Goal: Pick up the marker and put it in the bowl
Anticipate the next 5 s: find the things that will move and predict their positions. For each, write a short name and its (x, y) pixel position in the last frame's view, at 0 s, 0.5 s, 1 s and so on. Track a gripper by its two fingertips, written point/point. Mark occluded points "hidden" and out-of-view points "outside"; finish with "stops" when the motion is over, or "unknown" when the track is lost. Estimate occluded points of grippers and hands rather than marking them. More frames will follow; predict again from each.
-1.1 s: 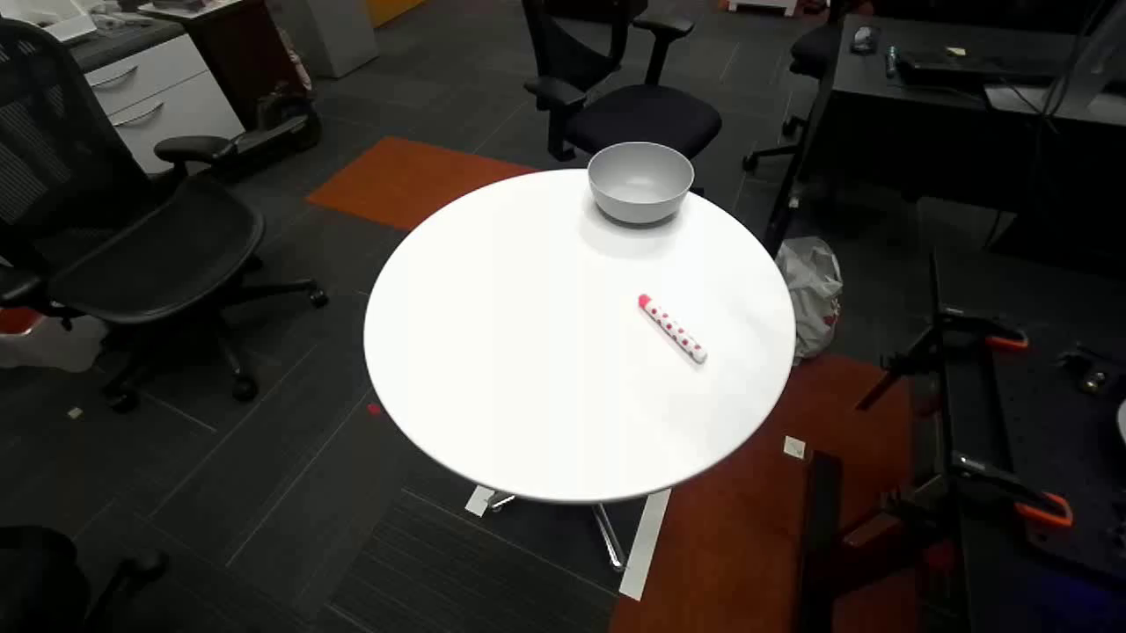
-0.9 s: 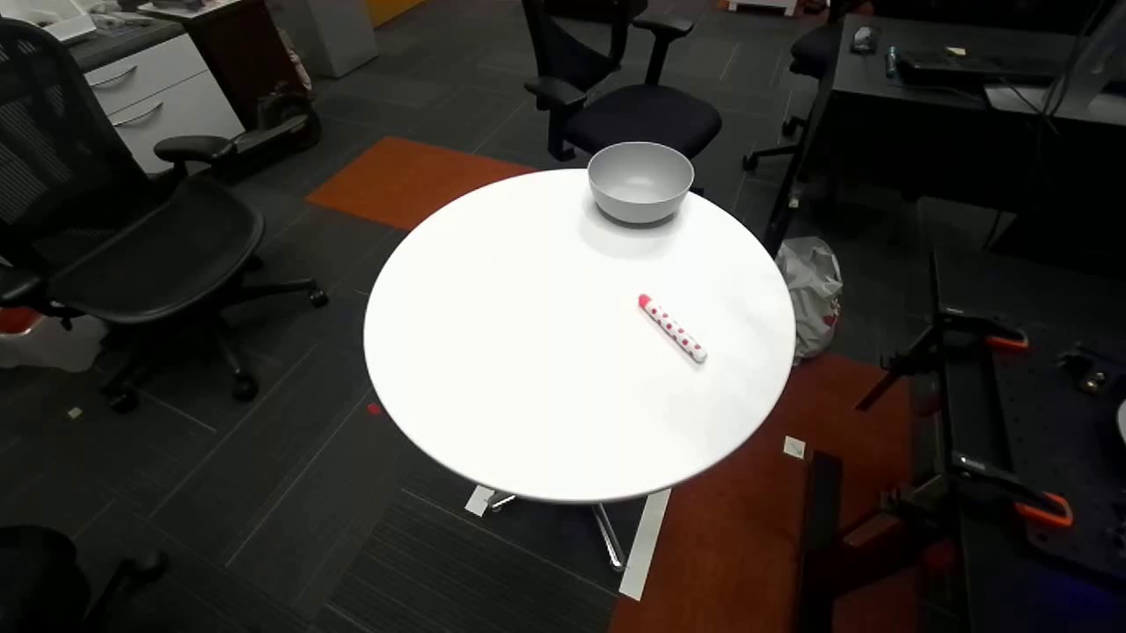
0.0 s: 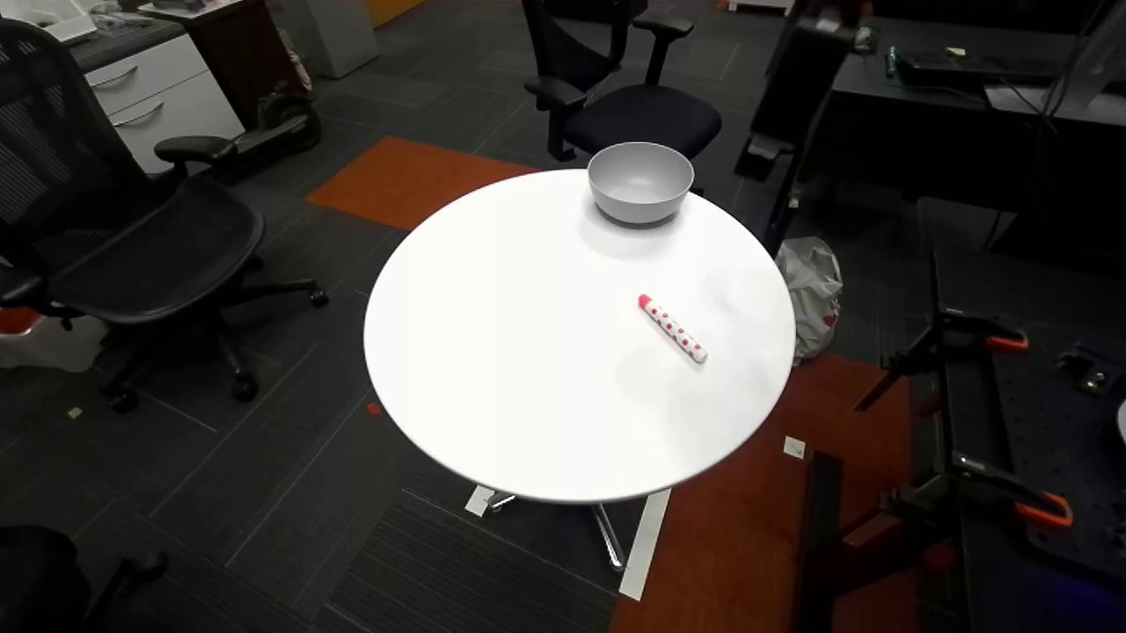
white marker with red dots: (672, 329) (672, 329) (672, 329) (672, 329) (672, 329) (672, 329) (669, 327) (660, 299) (658, 201) (660, 146) (655, 144)
gripper: (770, 101)/(748, 168) (720, 214)/(676, 265) (717, 260)/(667, 299) (702, 284)/(651, 316) (693, 299)/(640, 327) (689, 312)/(636, 337) (672, 323)/(650, 334) (658, 297)/(647, 302) (659, 184)/(647, 188) (661, 133)/(649, 136) (654, 132)/(643, 135)

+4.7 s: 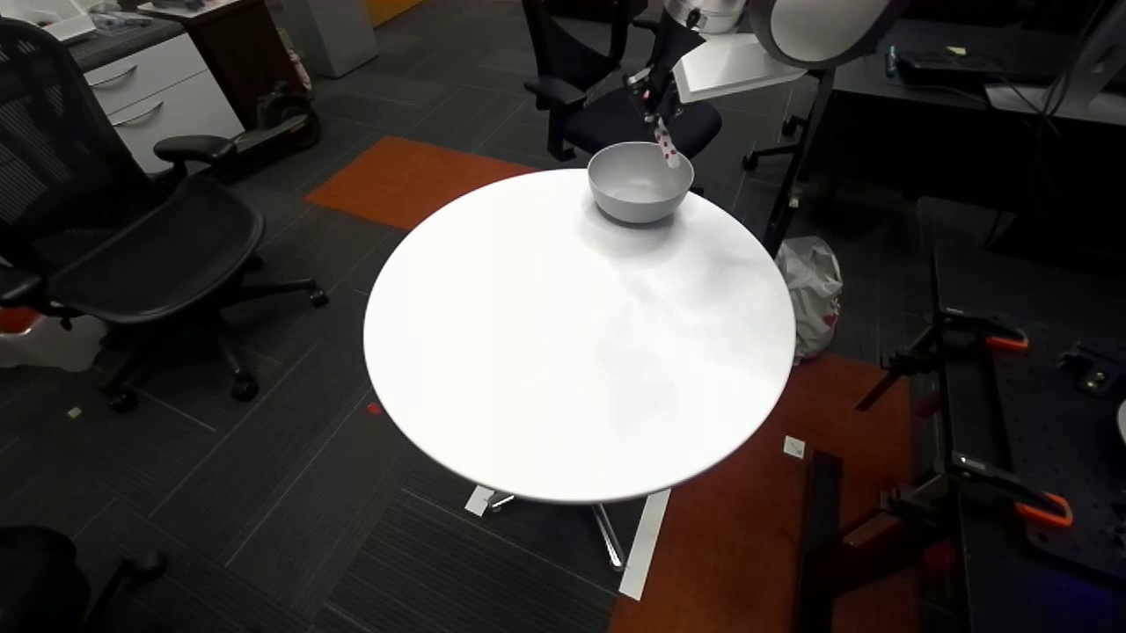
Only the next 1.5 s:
white marker with red dots: (660, 132) (651, 154) (642, 176) (635, 193)
gripper: (661, 124)/(649, 127) (647, 143)/(636, 145) (643, 144)/(625, 146) (656, 132)/(607, 138)

